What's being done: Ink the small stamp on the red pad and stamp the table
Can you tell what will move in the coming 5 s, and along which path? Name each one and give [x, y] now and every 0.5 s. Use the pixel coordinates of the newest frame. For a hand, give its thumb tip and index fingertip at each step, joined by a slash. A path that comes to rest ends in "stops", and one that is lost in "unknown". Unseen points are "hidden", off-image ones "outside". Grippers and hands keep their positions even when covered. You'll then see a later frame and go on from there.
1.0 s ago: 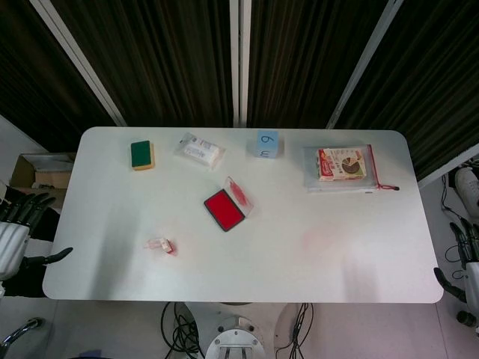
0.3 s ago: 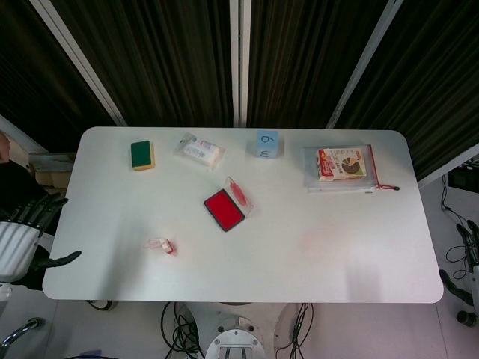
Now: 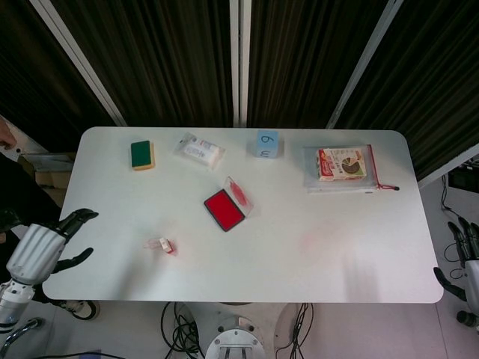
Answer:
small white and red stamp: [166, 245] [166, 245] [166, 245] [166, 245] [166, 245] [166, 246] [170, 241] [180, 230] [205, 207] [222, 206] [226, 209]
left robot hand: [93, 249]/[98, 214] [140, 255]/[157, 229] [157, 254]/[176, 234] [162, 253]/[175, 239] [166, 251]/[173, 241] [166, 250]/[171, 242] [171, 245]/[175, 237] [183, 233]/[184, 225] [209, 212]/[210, 203] [226, 211]/[226, 202] [229, 213]/[229, 205]
right robot hand: [435, 268]/[448, 222] [440, 271]/[455, 225] [444, 271]/[460, 225] [445, 271]/[460, 226] [444, 271]/[460, 226] [444, 271]/[460, 227] [443, 271]/[458, 226] [440, 269]/[455, 224] [451, 272]/[469, 227] stops

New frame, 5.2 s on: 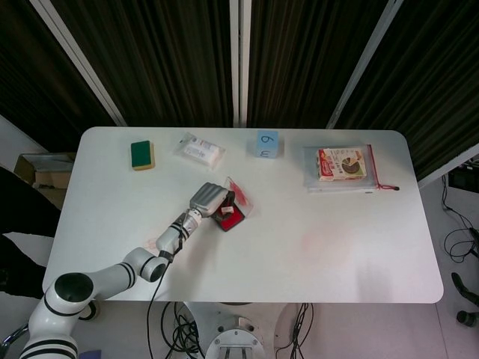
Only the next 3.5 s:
small white and red stamp: [227, 210] [227, 206] [184, 214] [147, 236] [148, 245] stops
left robot hand: [230, 214]/[230, 206] [230, 211]/[231, 203] [187, 219]/[186, 210] [149, 239]/[148, 231] [150, 248]/[150, 241] [151, 249]/[154, 235] [133, 245]/[139, 222] [109, 239]/[109, 215]
human hand: outside [43, 196]/[41, 208] [30, 184]/[26, 197] [27, 168]/[33, 170] [19, 186]/[29, 186] [23, 198]/[21, 211] [22, 193]/[27, 197] [17, 191]/[33, 182]

